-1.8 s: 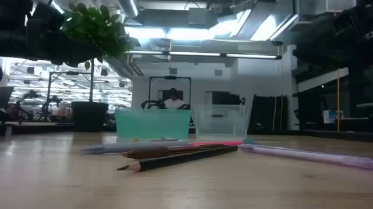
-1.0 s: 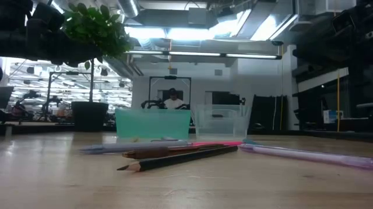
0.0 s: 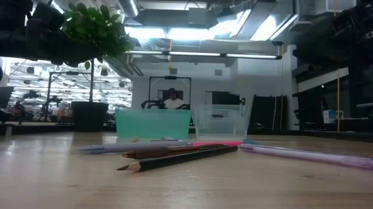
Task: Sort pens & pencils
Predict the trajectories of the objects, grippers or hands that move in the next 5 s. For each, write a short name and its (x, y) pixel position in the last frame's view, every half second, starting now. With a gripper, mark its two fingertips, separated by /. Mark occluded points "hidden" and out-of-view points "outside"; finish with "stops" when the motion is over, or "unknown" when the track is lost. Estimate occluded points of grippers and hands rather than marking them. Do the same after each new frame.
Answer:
robot's left gripper: (103, 55)/(101, 53) (103, 54)/(101, 53) (103, 54)/(101, 53) (103, 54)/(101, 52) (101, 53)/(98, 51) (94, 47)/(88, 44) (95, 46)/(90, 43) (105, 52)/(101, 48) (112, 44)/(108, 40) (127, 30)/(121, 25) (139, 51)/(135, 47)
robot's right gripper: (302, 49)/(293, 54) (302, 47)/(293, 52) (302, 47)/(293, 52) (302, 47)/(294, 55) (301, 49)/(293, 56) (302, 47)/(294, 55) (305, 38)/(296, 46) (302, 33)/(293, 40) (284, 36)/(277, 42) (279, 32)/(271, 40) (286, 30)/(276, 37)

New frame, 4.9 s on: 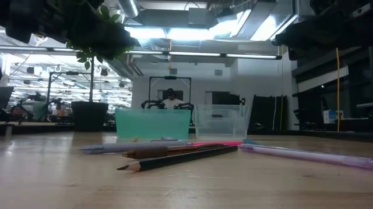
robot's left gripper: (136, 44)/(132, 39) (142, 69)/(140, 65) (144, 65)/(141, 62) (140, 76)/(137, 76) (141, 88)/(139, 88) (142, 87)/(139, 87) (140, 86)/(138, 86) stops
robot's right gripper: (286, 31)/(276, 38) (280, 40)/(272, 46) (266, 48)/(257, 55) (253, 66)/(250, 73) (268, 88)/(268, 95) (286, 123)/(286, 127) (279, 144)/(280, 142) (285, 142)/(287, 140) (282, 147)/(285, 145) (296, 176)/(295, 168) (300, 174)/(300, 173)

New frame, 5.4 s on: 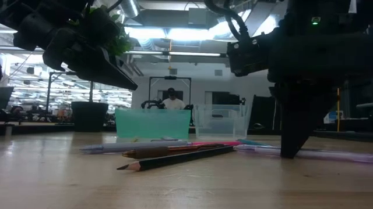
translucent purple pen: (304, 153) (289, 100) (266, 62) (258, 63) (253, 63) (238, 68) (222, 73) (215, 86) (220, 94) (222, 104) (221, 120)
robot's right gripper: (289, 156)/(289, 155) (265, 94)/(265, 94) (255, 48)/(255, 50) (251, 54)/(251, 56) (245, 55)/(245, 56) (237, 72)/(238, 72) (216, 61)/(217, 61) (208, 87)/(209, 88) (212, 90)/(213, 90) (219, 95)/(220, 95) (215, 103)/(216, 103)

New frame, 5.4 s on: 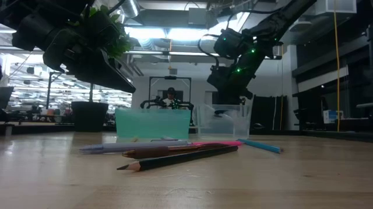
robot's left gripper: (135, 92)/(132, 91) (135, 92)/(132, 91) (135, 92)/(132, 91) (146, 82)/(144, 81) (152, 62)/(150, 61) (128, 47)/(125, 44) (122, 43)/(118, 39) (120, 51)/(115, 47) stops
robot's right gripper: (216, 114)/(217, 114) (212, 111)/(215, 111) (207, 98)/(209, 99) (197, 85)/(198, 86) (193, 61)/(192, 63) (218, 41)/(216, 43) (224, 43)/(221, 46) (218, 44)/(215, 48) (210, 70)/(203, 76) (202, 99)/(195, 103) (193, 120)/(186, 122)

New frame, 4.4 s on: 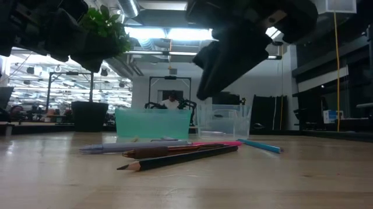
brown pen: (174, 151) (174, 151) (175, 151) (177, 150) (177, 150) (171, 147) (165, 145) (175, 116) (188, 77) (202, 51) (219, 35)
robot's right gripper: (208, 96)/(200, 99) (194, 114)/(188, 116) (194, 145)/(188, 144) (203, 155)/(196, 153) (208, 177)/(202, 172) (200, 174)/(197, 172) (188, 170)/(187, 169) (194, 120)/(194, 120) (196, 77)/(195, 78) (206, 46)/(205, 47) (224, 32)/(223, 33)

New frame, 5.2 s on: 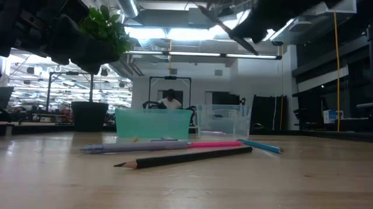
brown pen: (226, 29) (238, 46) (241, 56) (230, 64) (219, 83) (220, 96) (224, 100) (224, 109) (224, 128) (224, 132) (224, 132)
robot's left gripper: (119, 58)/(114, 53) (123, 59)/(119, 54) (130, 64)/(128, 60) (133, 67)/(132, 64) (132, 71)/(130, 69) (131, 75)/(129, 72) (131, 74)/(129, 71) (133, 73)/(131, 71) (132, 75)/(130, 72) (132, 74)/(130, 71) (137, 48)/(135, 43)
robot's right gripper: (232, 36)/(231, 37) (239, 52)/(239, 52) (240, 60)/(240, 61) (227, 68)/(228, 69) (217, 85)/(217, 86) (218, 97)/(218, 98) (221, 102)/(222, 102) (222, 113)/(223, 113) (215, 111)/(220, 113) (210, 92)/(215, 94) (195, 61)/(196, 65)

